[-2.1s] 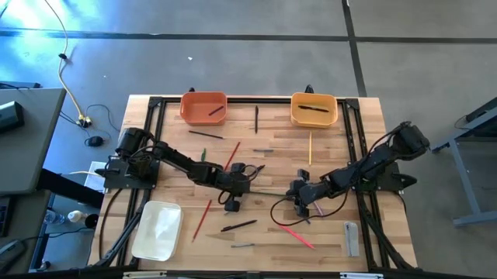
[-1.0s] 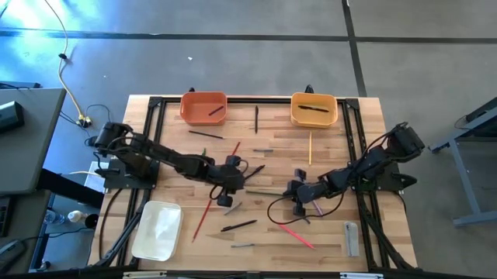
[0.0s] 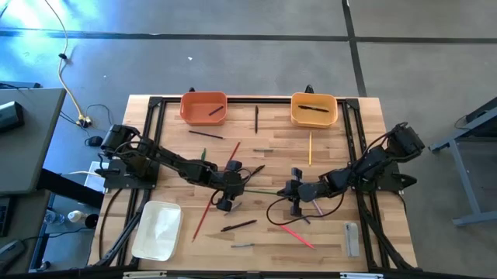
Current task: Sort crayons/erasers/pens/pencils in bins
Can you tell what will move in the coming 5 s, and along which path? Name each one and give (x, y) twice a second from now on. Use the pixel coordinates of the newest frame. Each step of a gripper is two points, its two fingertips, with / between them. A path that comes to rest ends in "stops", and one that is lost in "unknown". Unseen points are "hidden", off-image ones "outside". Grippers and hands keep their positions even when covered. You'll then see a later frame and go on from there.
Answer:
dark green pencil: (261, 192) (260, 192) (258, 191) (250, 192) (220, 199) (193, 215) (169, 229) (160, 228) (160, 225) (163, 234) (163, 233)
robot's left gripper: (245, 186)/(243, 194) (244, 189)/(243, 191) (242, 188)/(242, 189) (233, 189)/(233, 190) (201, 203)/(201, 203) (168, 220)/(168, 220) (146, 238)/(147, 238) (139, 234)/(139, 234) (137, 232)/(138, 234) (137, 232)/(139, 238) (172, 222)/(172, 223)
robot's right gripper: (277, 194)/(277, 194) (277, 194)/(277, 194) (276, 195)/(276, 191) (280, 187)/(282, 178) (284, 176)/(284, 176) stops

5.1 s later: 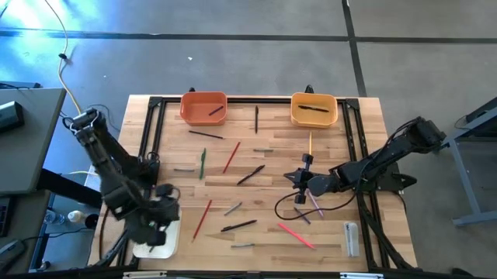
robot's left gripper: (181, 219)/(181, 219) (216, 216)/(216, 216) (230, 187)/(230, 187) (227, 171)/(227, 171) stops
robot's right gripper: (284, 175)/(284, 175) (280, 177)/(280, 177) (276, 174)/(276, 174) (264, 173)/(264, 173) (271, 178)/(271, 178) (297, 195)/(298, 193) (309, 201)/(314, 196) (309, 199)/(310, 197) (293, 190)/(293, 190) (283, 138)/(283, 138) (302, 105)/(302, 105)

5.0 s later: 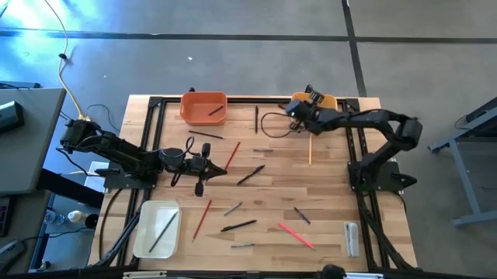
robot's left gripper: (227, 173)/(227, 173) (227, 173)/(227, 173) (226, 176)/(226, 176) (225, 180)/(225, 180) (225, 182)/(225, 182) (228, 164)/(229, 164) (231, 153)/(232, 157) (231, 151)/(233, 155) (229, 153)/(229, 155) stops
robot's right gripper: (302, 105)/(302, 105) (304, 106)/(304, 106) (305, 110)/(307, 107) (303, 107)/(304, 107) (278, 142)/(278, 142) (282, 156)/(282, 156) (281, 159)/(281, 159) stops

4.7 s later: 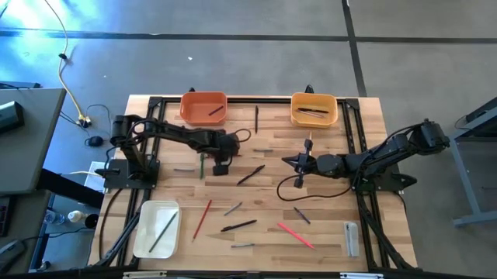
red pencil: (224, 157) (223, 161) (223, 164) (223, 165) (223, 165) (222, 163) (222, 165) (226, 168) stops
robot's left gripper: (226, 157)/(226, 157) (227, 158)/(227, 158) (226, 165)/(226, 165) (227, 164)/(227, 167) (227, 165)/(227, 167) (226, 164)/(226, 164) (228, 163)/(228, 163) (232, 168)/(232, 168) (236, 169)/(236, 169) (233, 166)/(233, 168) (223, 168)/(223, 170)
robot's right gripper: (282, 160)/(282, 160) (282, 160)/(282, 160) (282, 160)/(282, 160) (282, 161)/(282, 161) (282, 161)/(282, 161) (282, 161)/(282, 161) (283, 162)/(283, 162) (283, 164)/(283, 164) (283, 164)/(283, 164) (281, 165)/(281, 165) (265, 160)/(265, 160)

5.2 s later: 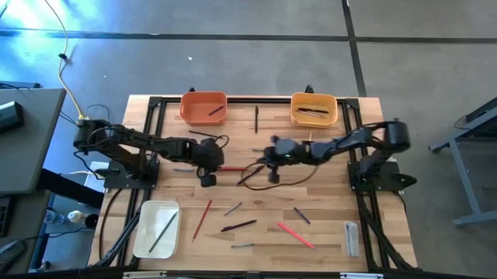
red pencil: (230, 169) (231, 169) (231, 169) (231, 168) (232, 167) (232, 166) (231, 166) (230, 163) (219, 167) (198, 186) (180, 201)
robot's left gripper: (221, 166)/(221, 167) (219, 164)/(219, 166) (220, 164)/(220, 165) (220, 164)/(220, 165) (219, 163)/(219, 166) (218, 162)/(218, 168) (219, 162)/(218, 166) (217, 164)/(217, 165) (214, 168)/(214, 169) (191, 194)/(191, 194) (171, 208)/(171, 208)
robot's right gripper: (256, 162)/(256, 162) (249, 166)/(249, 166) (249, 172)/(249, 166) (248, 170)/(248, 168) (247, 169)/(247, 169) (246, 168)/(246, 168) (245, 168)/(245, 168) (245, 168)/(245, 166) (264, 156)/(264, 153) (277, 156)/(277, 156) (278, 156)/(278, 156)

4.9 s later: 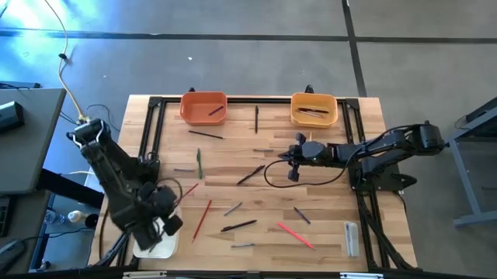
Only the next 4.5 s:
red pencil: (182, 198) (168, 216) (165, 220) (163, 224) hidden (154, 230) stops
robot's left gripper: (175, 205)/(175, 205) (161, 226)/(161, 226) (159, 234)/(159, 234) (154, 234)/(156, 235) (168, 222)/(171, 225) (204, 193)/(204, 193) (233, 179)/(233, 179) (251, 156)/(251, 157) (257, 149)/(257, 154) (256, 145)/(256, 150)

